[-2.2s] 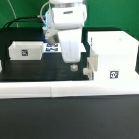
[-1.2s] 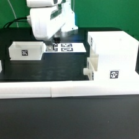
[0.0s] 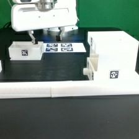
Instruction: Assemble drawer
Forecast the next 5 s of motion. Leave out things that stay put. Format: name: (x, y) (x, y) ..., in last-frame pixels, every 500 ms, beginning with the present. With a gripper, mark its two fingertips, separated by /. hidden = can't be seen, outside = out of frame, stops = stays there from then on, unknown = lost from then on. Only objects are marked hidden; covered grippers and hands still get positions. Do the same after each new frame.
white drawer tray with knob: (27, 51) (27, 51) (27, 51) (27, 51) (27, 51) (27, 51) (28, 51) (30, 51) (36, 48) (44, 43) (48, 44)
gripper: (37, 44)/(56, 41) (35, 42)/(55, 40) (30, 42)/(49, 41) (31, 42)/(50, 41) (33, 47)/(51, 46) (34, 53)/(52, 51) (40, 52)/(47, 52) (43, 52)/(44, 52) (49, 49)/(50, 48) (58, 42)/(60, 42) (59, 44)/(60, 44)

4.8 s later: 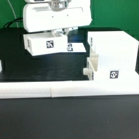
white drawer tray with knob: (46, 43) (51, 46) (58, 50) (64, 50) (65, 52) (67, 54) (69, 55) (70, 55) (73, 56) (74, 56) (74, 56)
gripper: (59, 44)/(60, 43) (60, 45)/(61, 45) (60, 48)/(61, 47) (59, 49)/(59, 48) (60, 50)/(60, 49) (61, 53)/(61, 52) (63, 53)/(63, 52) (65, 53)/(65, 52) (66, 53)/(66, 52) (67, 53)/(67, 53) (67, 53)/(67, 53)

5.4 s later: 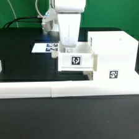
white drawer tray with knob: (75, 56) (76, 57) (78, 56) (78, 57) (79, 57) (81, 57) (82, 57) (84, 57) (89, 57) stops
gripper: (68, 53)/(68, 53) (69, 54)/(69, 53) (70, 53)/(70, 53) (70, 54)/(70, 54) (71, 54)/(71, 54) (74, 54)/(74, 54) (74, 54)/(74, 54) (75, 54)/(75, 54) (79, 55)/(78, 54) (80, 52)/(77, 46) (71, 38)/(69, 32)

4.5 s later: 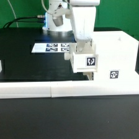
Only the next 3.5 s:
white drawer tray with knob: (89, 57) (89, 57) (89, 57) (89, 57) (100, 57) (105, 57) (107, 57) (108, 57)
gripper: (80, 52)/(77, 46) (71, 38)/(69, 32) (63, 40)/(61, 34) (52, 56)/(51, 48) (69, 60)/(68, 50) (81, 62)/(80, 52) (69, 61)/(71, 51) (65, 60)/(69, 51)

